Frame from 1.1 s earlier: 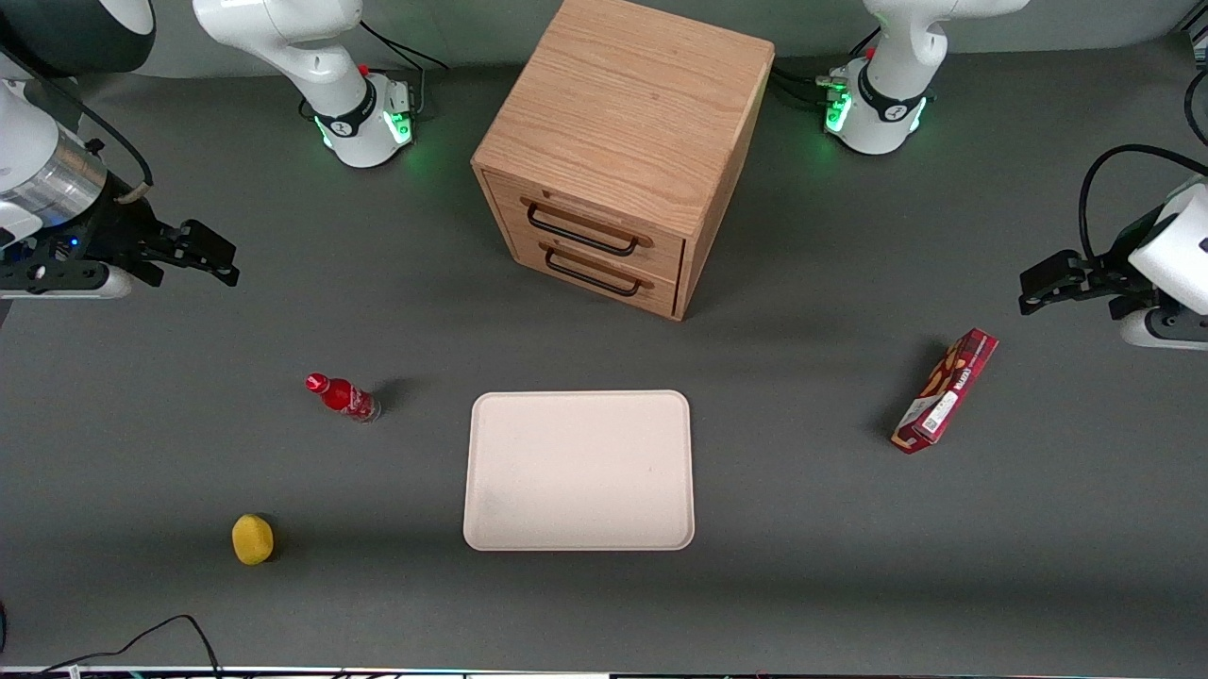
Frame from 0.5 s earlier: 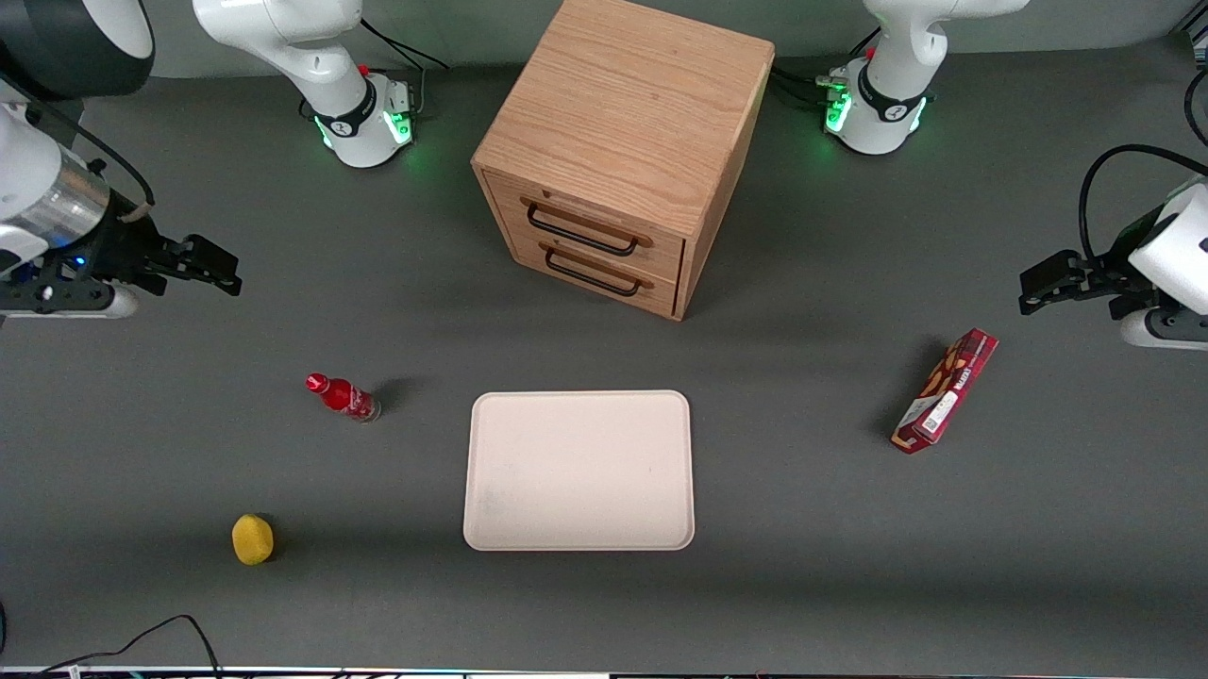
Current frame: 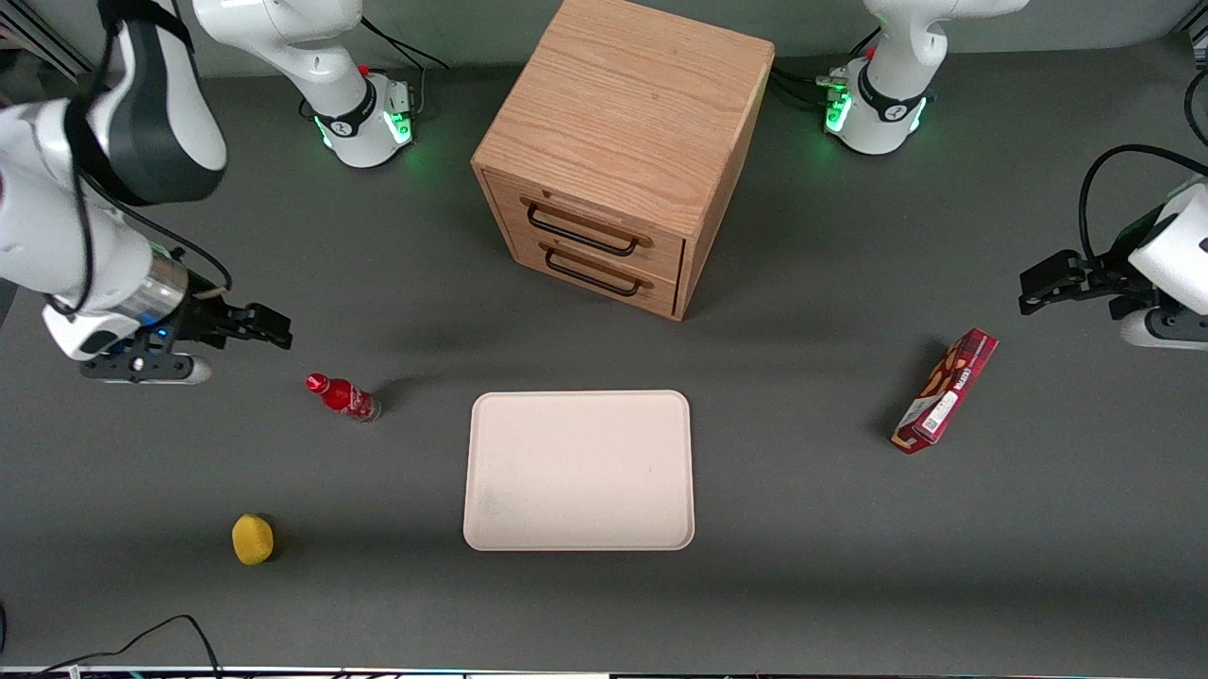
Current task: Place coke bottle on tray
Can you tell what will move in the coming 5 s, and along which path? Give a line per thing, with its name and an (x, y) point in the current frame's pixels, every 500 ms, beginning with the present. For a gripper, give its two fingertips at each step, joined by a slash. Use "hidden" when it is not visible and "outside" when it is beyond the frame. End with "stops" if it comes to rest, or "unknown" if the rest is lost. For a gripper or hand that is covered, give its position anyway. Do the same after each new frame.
red coke bottle: (344, 396) (344, 396) (344, 396) (344, 394) (330, 388) (299, 379) (339, 414) (454, 496) (487, 503) stops
gripper: (227, 342)/(287, 343) (270, 365)/(325, 364) (289, 381)/(340, 380) (314, 387)/(332, 386) (278, 354)/(297, 353) (154, 285)/(179, 285) (322, 416)/(344, 418) (428, 488)/(448, 492) (460, 494)/(479, 496) (454, 491)/(491, 496) (360, 438)/(422, 447)

